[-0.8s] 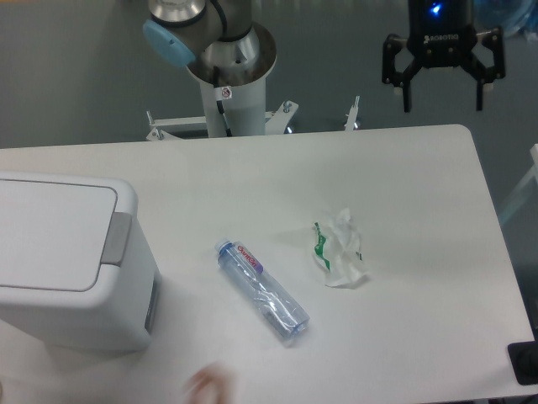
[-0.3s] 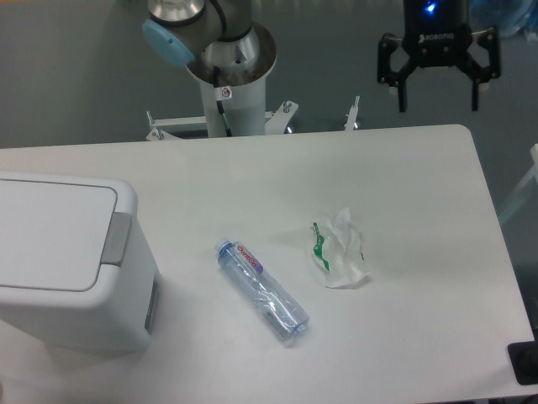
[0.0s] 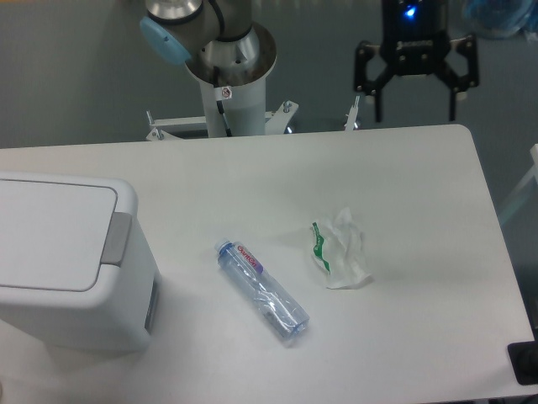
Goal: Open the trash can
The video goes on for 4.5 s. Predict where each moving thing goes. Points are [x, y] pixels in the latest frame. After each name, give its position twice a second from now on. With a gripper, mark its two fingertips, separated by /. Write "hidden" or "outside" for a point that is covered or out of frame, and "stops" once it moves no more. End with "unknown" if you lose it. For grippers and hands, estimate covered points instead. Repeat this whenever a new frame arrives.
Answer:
white trash can lid: [49, 235] [49, 235] [49, 235] [49, 235] [49, 235] [49, 235] [49, 235] [30, 224] [7, 210] hidden
gripper: [455, 117]/[387, 118] [392, 139]/[322, 143] [305, 189]/[236, 195] [260, 226]/[192, 230] [215, 244]/[147, 244] [197, 247]/[131, 245] [197, 247]/[131, 245] [194, 249]/[128, 248] [194, 250]/[128, 249] [198, 245]/[127, 243]

